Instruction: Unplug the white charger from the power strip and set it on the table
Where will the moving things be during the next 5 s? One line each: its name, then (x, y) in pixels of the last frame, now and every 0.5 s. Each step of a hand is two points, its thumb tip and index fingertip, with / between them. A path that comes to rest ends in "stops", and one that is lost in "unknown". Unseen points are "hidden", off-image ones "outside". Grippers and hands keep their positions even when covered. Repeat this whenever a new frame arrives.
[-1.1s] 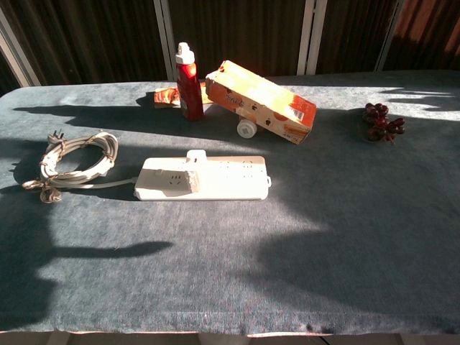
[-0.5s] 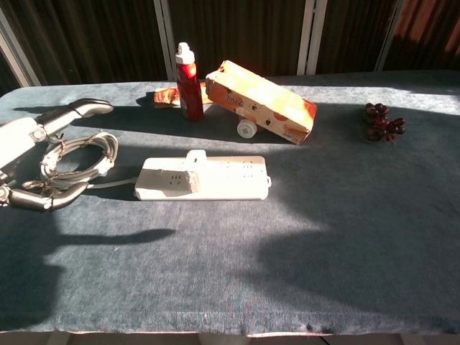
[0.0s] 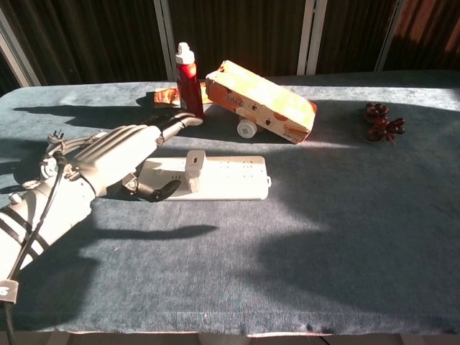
white charger: (195, 170) (195, 170) (194, 169) (195, 171) (199, 170) (201, 171) (196, 161) (139, 149) (37, 154) (39, 192) (27, 208)
left robot hand: (180, 181)/(202, 121) (200, 198)/(225, 143) (199, 194)/(219, 145) (199, 193)/(217, 153) (203, 191)/(220, 154) (204, 192)/(220, 156) (199, 183)/(216, 147) (146, 171)/(162, 133) (48, 176)/(63, 132) (40, 207)/(54, 148) (0, 198)/(11, 127)
right robot hand: outside outside outside (459, 160)/(429, 111) (377, 173)/(340, 135) (291, 195)/(253, 164) (272, 201)/(235, 173) (306, 173)/(268, 136) (382, 127)/(339, 71) (418, 152)/(371, 98) outside

